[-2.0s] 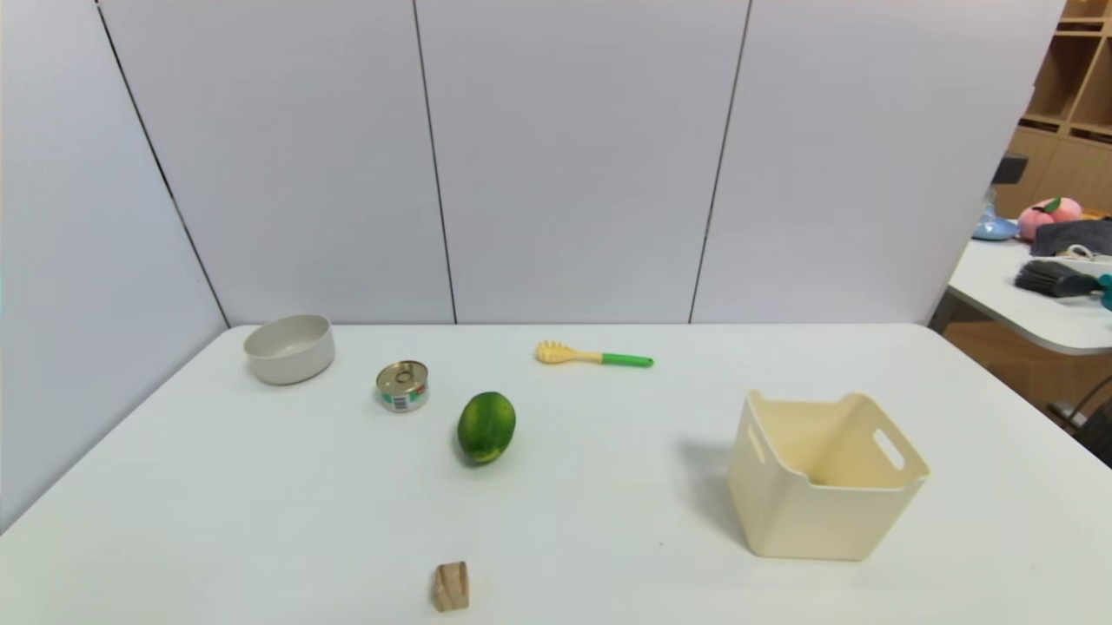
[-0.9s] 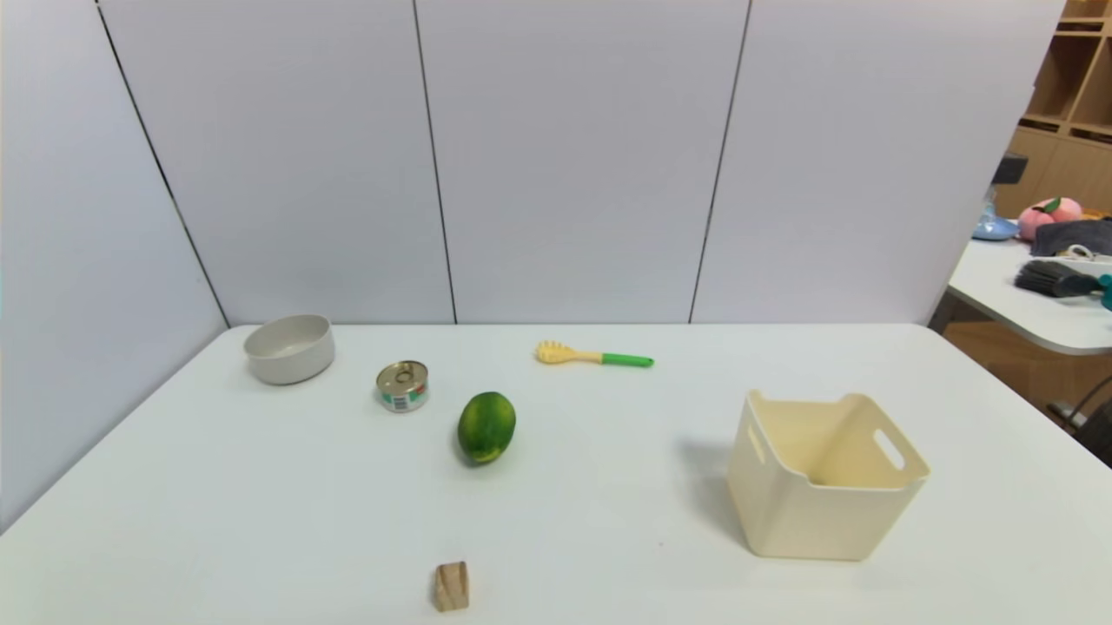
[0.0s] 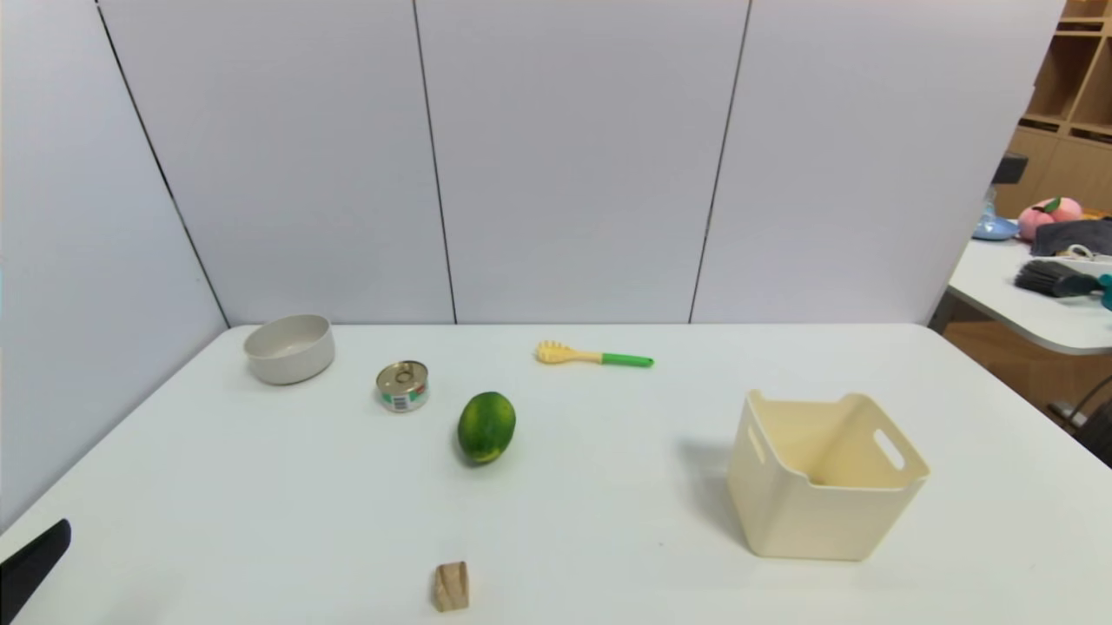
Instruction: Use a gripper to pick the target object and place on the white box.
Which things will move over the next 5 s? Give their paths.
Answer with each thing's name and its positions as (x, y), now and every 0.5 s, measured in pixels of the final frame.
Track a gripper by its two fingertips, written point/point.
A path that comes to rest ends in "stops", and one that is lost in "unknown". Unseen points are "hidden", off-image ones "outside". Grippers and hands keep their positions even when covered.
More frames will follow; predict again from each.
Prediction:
robot's left gripper: outside/(34, 513) (99, 447)/(174, 571) (252, 520)/outside (322, 513)/outside (373, 489)/(362, 604) (419, 453)/(435, 531) (419, 493)/(432, 575) (432, 511)/(441, 605) (443, 518)/outside (451, 512)/(449, 617) (446, 519)/outside

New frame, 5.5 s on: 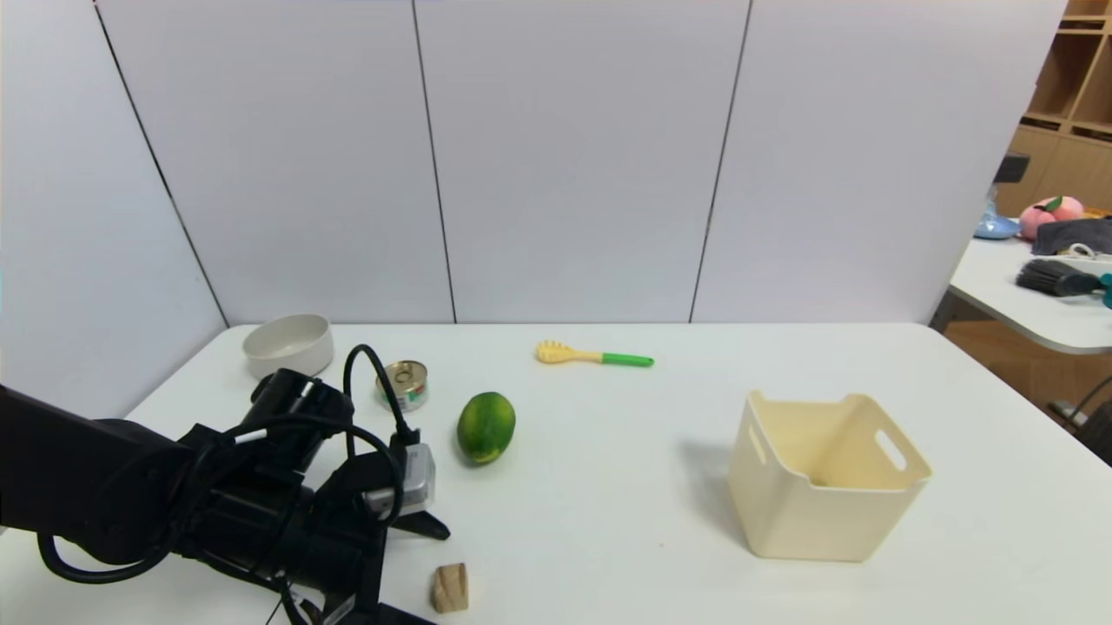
small wooden block: (450, 587) (458, 564) (466, 542) (554, 361) (698, 275) (811, 304) (819, 376) (823, 421) (822, 431) hidden hidden
robot's left gripper: (441, 532)/outside (454, 572)/(453, 597) (468, 528)/(469, 551) (540, 351)/(547, 367) (697, 229)/(711, 243) (806, 296)/(824, 309) (816, 365)/(835, 380) (813, 413)/(832, 429) (814, 410)/(844, 437) (805, 385)/(874, 447) (637, 228)/(713, 274)

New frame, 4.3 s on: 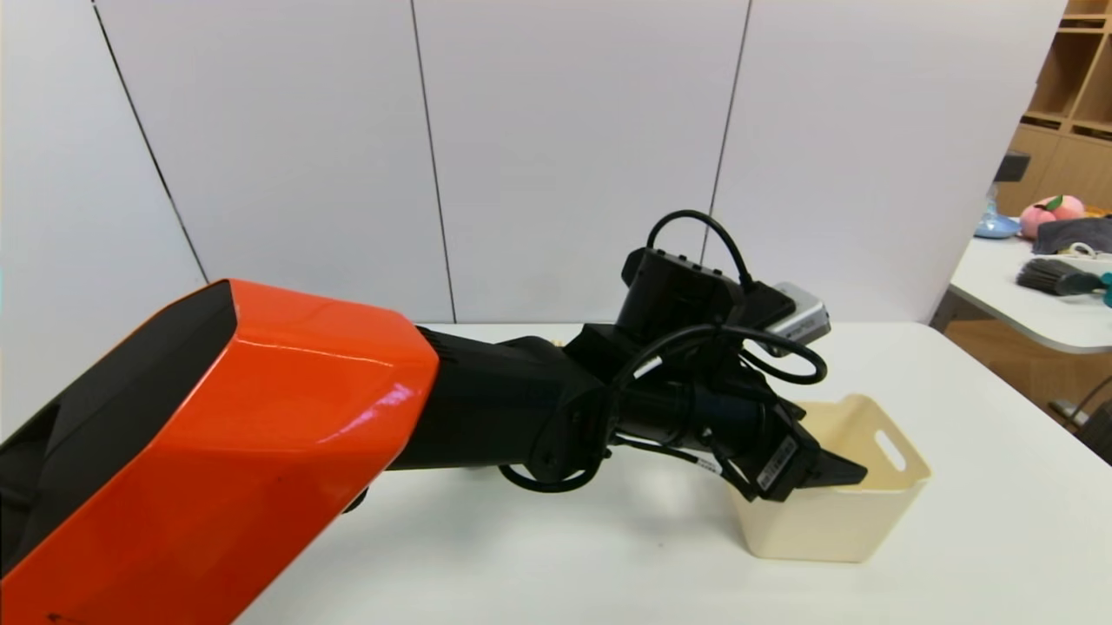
robot's left gripper: (804, 399)/(862, 453) (719, 263)/(797, 320) (454, 211)/(534, 241) (159, 258)/(273, 277) outside/(94, 406) outside/(38, 552) outside outside stops

